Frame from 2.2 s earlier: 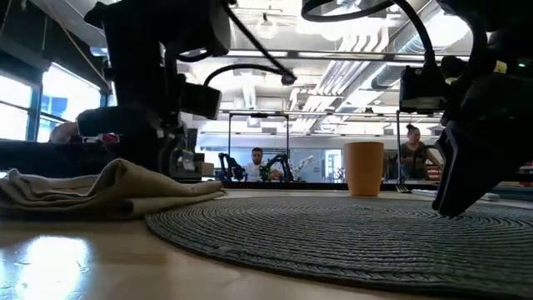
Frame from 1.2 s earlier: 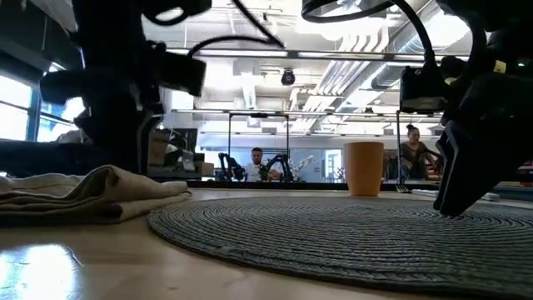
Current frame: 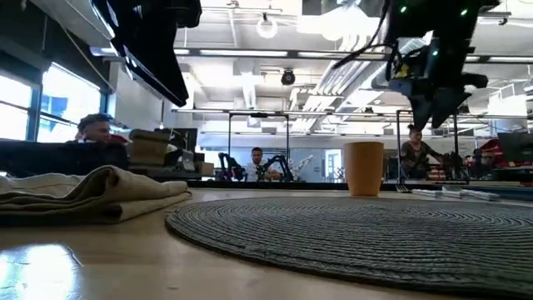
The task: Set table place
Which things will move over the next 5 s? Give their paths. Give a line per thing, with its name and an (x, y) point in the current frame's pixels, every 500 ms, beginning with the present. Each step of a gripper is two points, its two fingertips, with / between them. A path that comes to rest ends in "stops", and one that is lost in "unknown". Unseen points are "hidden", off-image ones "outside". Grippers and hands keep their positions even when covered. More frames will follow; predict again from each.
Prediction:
fork with patterned handle: (419, 192) (419, 192) (419, 192) (419, 192) (416, 192) (405, 118) (373, 72) (338, 39) (314, 30) (290, 22) (273, 17)
left gripper: (180, 107)/(186, 103) (176, 104)/(182, 100) (182, 97)/(187, 93) (182, 97)/(188, 93) (182, 97)/(188, 93) (190, 93)/(196, 88) (219, 73)/(230, 59) (249, 52)/(264, 30) (259, 44)/(271, 22) (270, 35)/(277, 15) (273, 22)/(282, 11)
right gripper: (419, 131)/(435, 128) (419, 170)/(438, 169) (412, 183)/(431, 184) (411, 194)/(427, 193) (412, 194)/(419, 193) (396, 127)/(402, 125) (360, 70)/(367, 71) (323, 24)/(331, 29) (298, 16)/(306, 19) (273, 7)/(281, 10) (257, 2)/(266, 3)

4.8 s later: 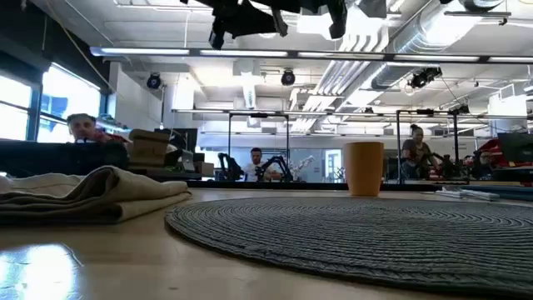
fork with patterned handle: (276, 17) (266, 16) (212, 9) (146, 34) (110, 87) (105, 140) (99, 170) (94, 177) (68, 195) (52, 196) (52, 196)
left gripper: (276, 30)/(281, 10) (268, 14)/(282, 8) (228, 7)/(242, 5) (169, 46)/(179, 42) (130, 109)/(139, 102) (119, 157)/(128, 150) (108, 179)/(118, 174) (100, 183)/(111, 178) (80, 179)/(114, 173) (83, 149)/(111, 145) (120, 170)/(131, 163)
right gripper: (257, 2)/(266, 4) outside (321, 7)/(326, 17) (326, 12)/(334, 23) (329, 27)/(338, 38) (323, 47)/(333, 57) (321, 54)/(331, 64) (321, 54)/(331, 64) (321, 54)/(331, 64) (321, 54)/(331, 64) (281, 66)/(289, 81)

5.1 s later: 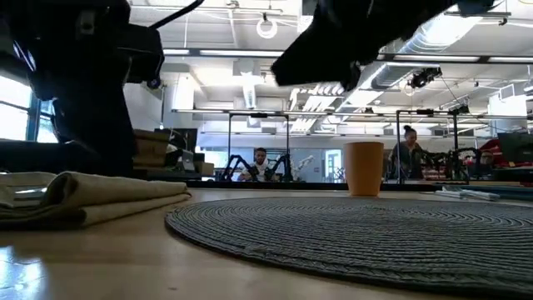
fork with patterned handle: (52, 196) (52, 196) (52, 196) (41, 197) (31, 197) (29, 197) (29, 197) (32, 197) (45, 197) (55, 197) (78, 196)
left gripper: (121, 179)/(131, 176) (127, 177)/(137, 172) (113, 185)/(123, 181) (99, 190)/(110, 187) (96, 189)/(109, 186) (86, 161)/(98, 157) (67, 130)/(77, 127) (62, 189)/(79, 184) (75, 190)/(89, 186) (74, 190)/(89, 187) (75, 192)/(93, 189)
right gripper: (271, 69)/(278, 85) (213, 132)/(224, 146) (174, 171)/(188, 182) (156, 187)/(172, 196) (154, 187)/(170, 196) (206, 144)/(219, 154) (291, 92)/(298, 102) (343, 155)/(350, 160) (347, 158)/(355, 163) stops

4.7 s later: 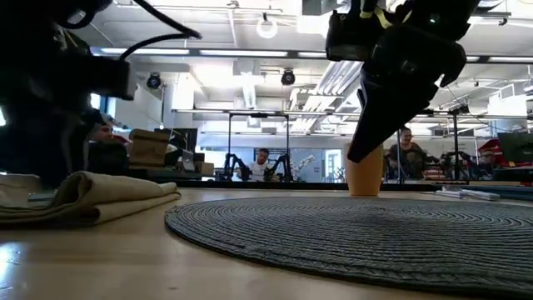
fork with patterned handle: (55, 197) (94, 195) stops
knife with patterned handle: (446, 193) (446, 193) (446, 193) (446, 193) (446, 193) (446, 193) (446, 193) (446, 193) (447, 190) (449, 178) (453, 162)
left gripper: (52, 188)/(73, 185) (90, 194)/(106, 191) (116, 173)/(125, 169) (124, 125)/(132, 121) stops
right gripper: (347, 157)/(356, 163) (346, 157)/(356, 163) (359, 95)/(366, 103) (407, 130)/(426, 130) (430, 180)/(454, 179) (435, 187)/(459, 186) (440, 194)/(458, 191) (441, 197)/(449, 194) (441, 193)/(448, 191) (444, 181)/(451, 179) (449, 162)/(455, 161)

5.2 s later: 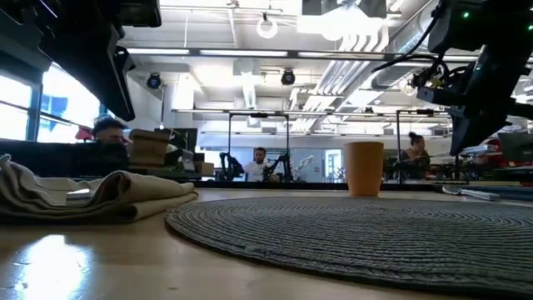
round woven placemat: (376, 238) (376, 238) (376, 238) (376, 238) (375, 238) (376, 237) (383, 236) stops
knife with patterned handle: (454, 155) (468, 158) (475, 169) (481, 181) (478, 196) (477, 205) stops
left gripper: (127, 122)/(135, 118) (129, 121)/(137, 117) (138, 115)/(145, 111) (146, 110)/(153, 106) (152, 107)/(159, 103) (155, 105)/(162, 101) (155, 105)/(162, 101) (169, 101)/(176, 96) (182, 117)/(189, 114) (186, 151)/(194, 148) (191, 184)/(199, 181)
right gripper: (451, 155)/(456, 154) (474, 157)/(481, 157) outside outside outside (483, 209)/(493, 215) (487, 160)/(509, 162) (478, 141)/(502, 141) (465, 155)/(484, 154) (461, 163)/(479, 161) (456, 171)/(474, 168)

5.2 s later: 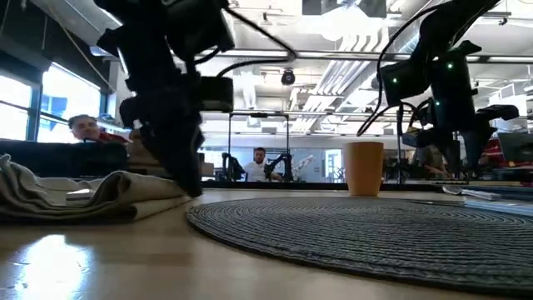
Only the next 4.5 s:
round woven placemat: (387, 236) (387, 236) (380, 236) (363, 236) (355, 237) stops
fork with patterned handle: (90, 195) (90, 195) (88, 195) (78, 195) (73, 195) stops
knife with patterned handle: (481, 205) (481, 205) (478, 205) (469, 207) stops
spoon with patterned handle: (472, 194) (472, 194) (472, 194) (472, 194) (472, 194) (464, 192) (453, 172) (453, 146) (461, 153) (467, 186)
orange cup: (364, 168) (364, 168) (364, 168) (364, 168) (361, 168) (355, 167) stops
left gripper: (192, 197)/(201, 195) (217, 196)/(225, 193) (213, 204)/(224, 201) (198, 198)/(207, 196) (192, 193)/(201, 190) (194, 190)/(202, 187) stops
right gripper: (455, 174)/(472, 171) (454, 174)/(470, 170) (458, 177)/(475, 174) (474, 193)/(492, 188) (481, 200)/(496, 195) (479, 200)/(487, 196) (464, 178)/(471, 174) (462, 147)/(469, 145) (488, 150)/(496, 151) (496, 189)/(506, 192)

